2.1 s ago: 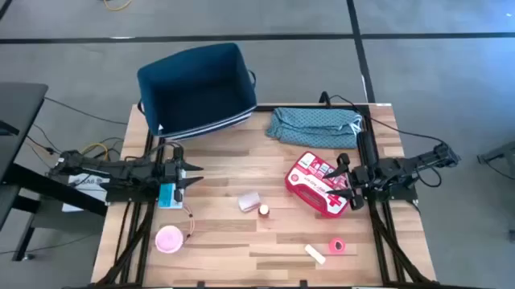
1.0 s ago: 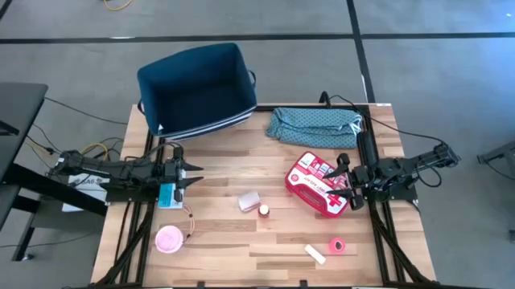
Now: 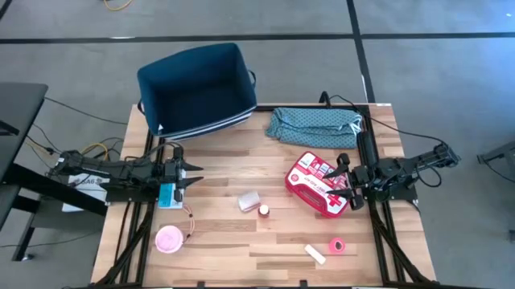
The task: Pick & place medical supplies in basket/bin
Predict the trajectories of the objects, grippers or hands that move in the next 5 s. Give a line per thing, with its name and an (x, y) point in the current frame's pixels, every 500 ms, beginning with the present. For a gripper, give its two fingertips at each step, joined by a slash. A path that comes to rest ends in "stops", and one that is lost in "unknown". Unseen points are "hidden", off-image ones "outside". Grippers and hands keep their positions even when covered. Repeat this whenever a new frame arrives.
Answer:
robot's left gripper: (204, 170)/(204, 177) (204, 169)/(204, 177) (201, 164)/(201, 171) (192, 147)/(194, 154) (202, 150)/(204, 157) (207, 146)/(209, 154) (202, 134)/(205, 142) (201, 134)/(205, 142) (205, 142)/(207, 149) (208, 151)/(209, 159) (209, 160)/(209, 168)
robot's right gripper: (326, 191)/(322, 179) (326, 192)/(322, 179) (326, 191)/(322, 179) (326, 191)/(322, 179) (325, 191)/(322, 179) (328, 188)/(324, 176) (326, 164)/(326, 154) (336, 158)/(336, 147) (297, 187)/(295, 174) (256, 211)/(254, 199) (251, 216)/(250, 205)

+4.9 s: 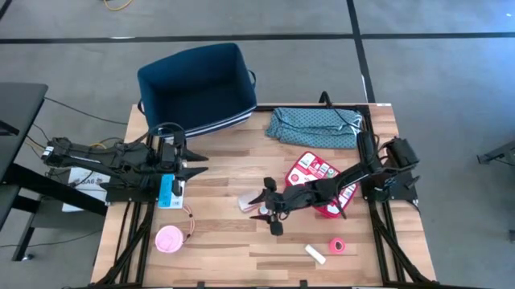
small red bottle with white cap: (263, 211) (263, 211) (263, 211) (263, 211) (260, 207) (242, 189) (233, 148) (226, 102) hidden hidden hidden
robot's left gripper: (209, 160)/(209, 168) (209, 161)/(209, 169) (209, 163)/(209, 171) (209, 163)/(209, 171) (209, 163)/(209, 171) (209, 156)/(209, 164) (209, 157)/(209, 165) (213, 158)/(214, 166) (216, 156)/(218, 164) stops
robot's right gripper: (250, 217)/(249, 206) (253, 214)/(253, 203) (253, 218)/(253, 207) (252, 218)/(253, 209) (258, 217)/(258, 212) (232, 202)/(232, 197) (220, 96)/(223, 92) (210, 85)/(212, 81) (217, 96)/(220, 91) (206, 96)/(211, 85) (228, 118)/(229, 105)

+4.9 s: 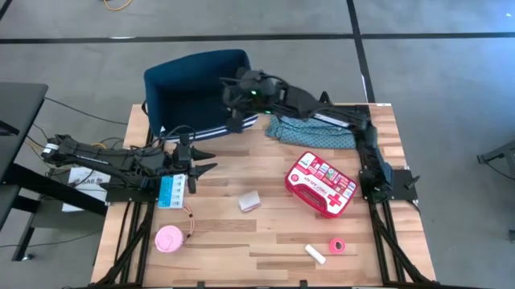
wide white bandage roll: (249, 201) (249, 201) (249, 201) (249, 201) (249, 201) hidden hidden (228, 101) (218, 98) (206, 98) (216, 112)
robot's left gripper: (217, 156)/(218, 163) (217, 156)/(218, 163) (216, 155)/(217, 163) (216, 155)/(217, 162) (216, 155)/(217, 162) (216, 155)/(217, 162) (202, 139)/(204, 148) (196, 136)/(199, 145) stops
robot's right gripper: (219, 108)/(221, 96) (259, 186)/(253, 177) (255, 203)/(252, 194) (252, 203)/(250, 193) (255, 208)/(254, 198) (251, 207)/(250, 203) (262, 180)/(262, 177) (253, 131)/(253, 127) (219, 92)/(220, 89) (207, 99)/(208, 95) (206, 98)/(209, 86)

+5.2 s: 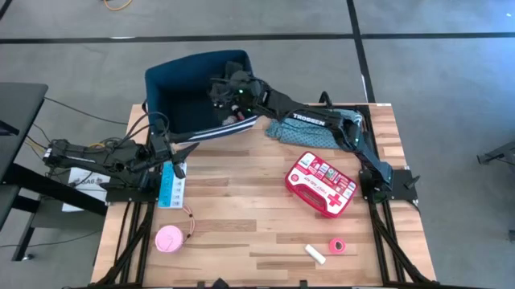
robot's left gripper: (197, 135)/(200, 142) (203, 147)/(206, 153) (221, 161)/(222, 168) (226, 162)/(227, 169) (223, 176)/(222, 185) (232, 187)/(231, 197) (232, 200)/(230, 211) (229, 207)/(226, 218) stops
robot's right gripper: (207, 90)/(211, 78) (219, 108)/(222, 95) (247, 136)/(248, 123) (272, 172)/(273, 160) (280, 211)/(282, 198) (313, 250)/(319, 240) (343, 250)/(352, 245) (336, 249)/(344, 244) (336, 252)/(345, 247) (333, 246)/(341, 240) (334, 250)/(342, 244)

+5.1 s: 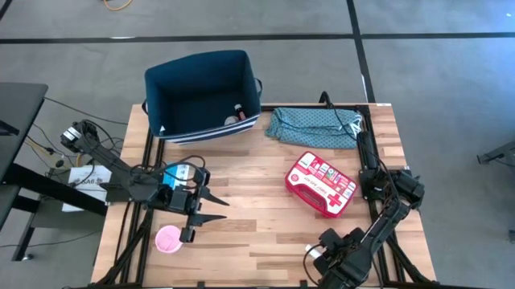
pink tape roll: hidden hidden hidden hidden hidden hidden (278, 99) (250, 94) (221, 89) (216, 88) (216, 89)
robot's left gripper: (229, 206)/(227, 217) (230, 207)/(227, 217) (230, 207)/(228, 218) (230, 208)/(228, 218) (231, 195)/(231, 205) (209, 172)/(210, 182) (204, 167)/(205, 177) stops
robot's right gripper: (334, 251)/(342, 245) (332, 251)/(340, 245) (333, 248)/(341, 243) (335, 246)/(338, 243) (313, 239)/(314, 238) (278, 156)/(279, 156) (272, 94)/(273, 93) (230, 74)/(230, 73) (216, 90)/(217, 88) (210, 99)/(214, 92) (210, 95)/(214, 87)

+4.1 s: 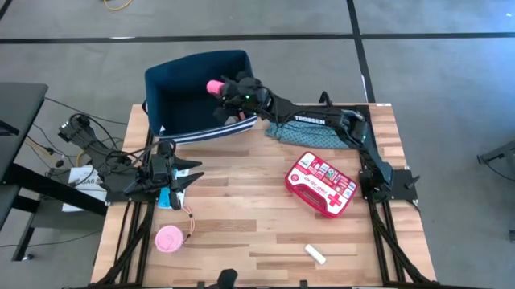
pink tape roll: (216, 88) (216, 88) (216, 89) (216, 90) (209, 99) (209, 101) (212, 107) (214, 117) (215, 123) stops
robot's left gripper: (203, 164)/(205, 172) (203, 164)/(205, 172) (203, 164)/(205, 173) (192, 137)/(198, 143) (203, 102)/(203, 102) (213, 94)/(213, 94) (215, 98)/(215, 98) (201, 97)/(201, 97) (186, 100)/(186, 100) (176, 122)/(176, 125) (207, 125)/(206, 131)
robot's right gripper: (212, 93)/(214, 90) (213, 106)/(217, 97) (212, 99)/(216, 92) (211, 99)/(214, 93) (203, 111)/(205, 105) (205, 107)/(206, 101) (205, 106)/(207, 100) (210, 101)/(212, 95) (223, 100)/(225, 92) (270, 150)/(271, 142) (294, 221)/(295, 213)

